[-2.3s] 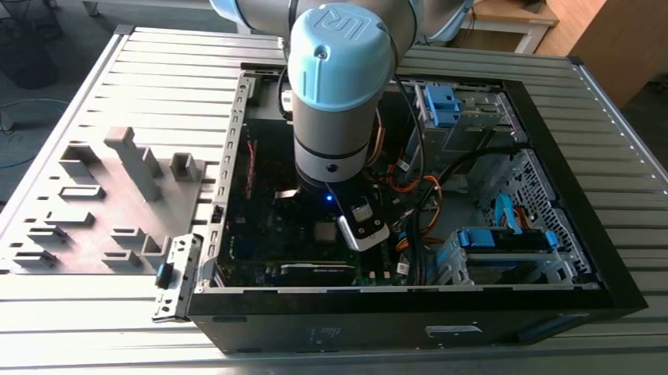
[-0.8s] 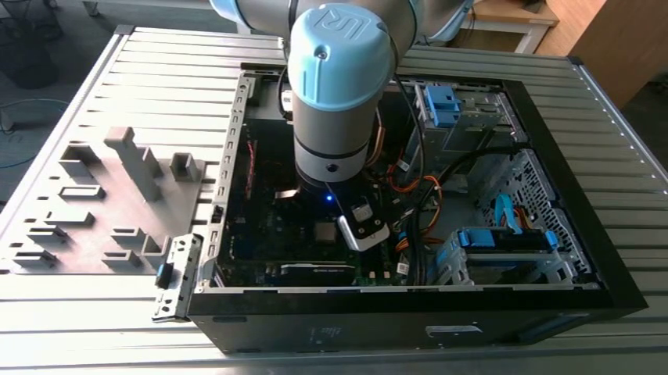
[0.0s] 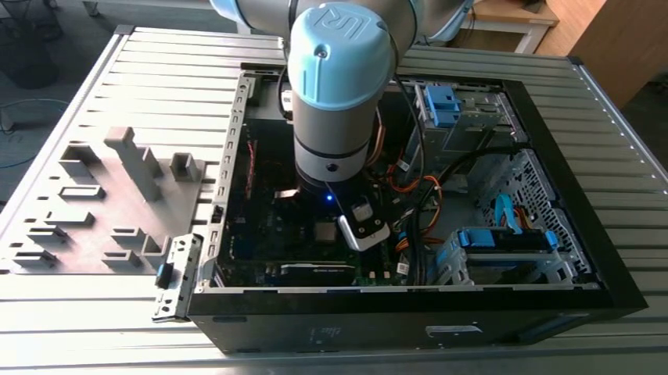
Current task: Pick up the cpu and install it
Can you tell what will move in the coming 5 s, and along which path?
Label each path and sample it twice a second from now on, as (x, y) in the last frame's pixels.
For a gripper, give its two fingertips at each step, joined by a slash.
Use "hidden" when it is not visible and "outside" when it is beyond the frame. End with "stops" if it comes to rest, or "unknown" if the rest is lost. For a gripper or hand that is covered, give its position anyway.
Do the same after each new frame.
gripper: (343, 231)/(312, 232) (344, 228)/(312, 229) (344, 225)/(312, 226) (344, 225)/(313, 226) (338, 226)/(319, 226) (332, 226)/(325, 226) (329, 226)/(328, 226) stops

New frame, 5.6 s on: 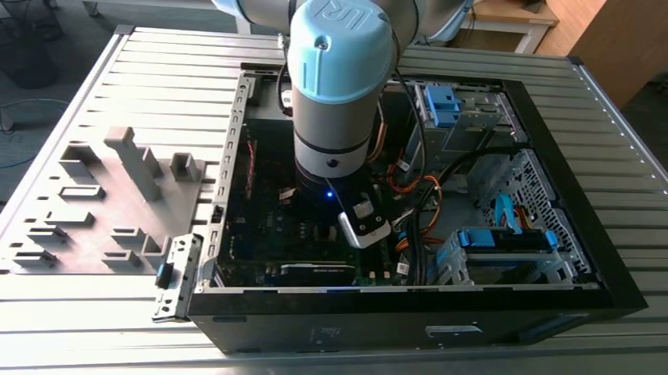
gripper: (328, 231)/(328, 231) (328, 229)/(328, 229) (329, 224)/(328, 224) (330, 215)/(329, 215) (330, 214)/(329, 214) (330, 214)/(329, 214) (331, 213)/(330, 213) (332, 213)/(331, 213) (333, 213)/(333, 213) (337, 213)/(336, 213) (341, 213)/(340, 213)

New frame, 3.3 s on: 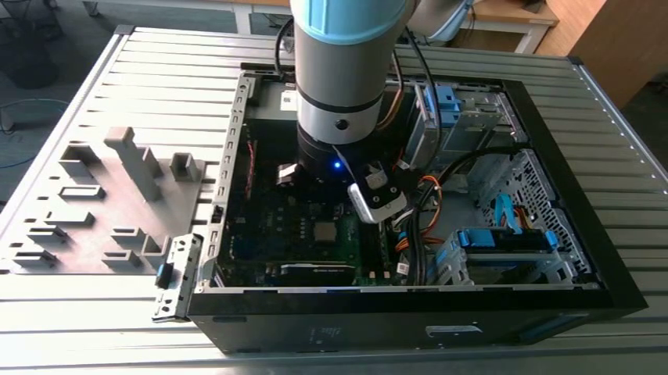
gripper: (331, 213)/(331, 213) (333, 213)/(332, 213) (335, 213)/(335, 213) (339, 213)/(339, 213) stops

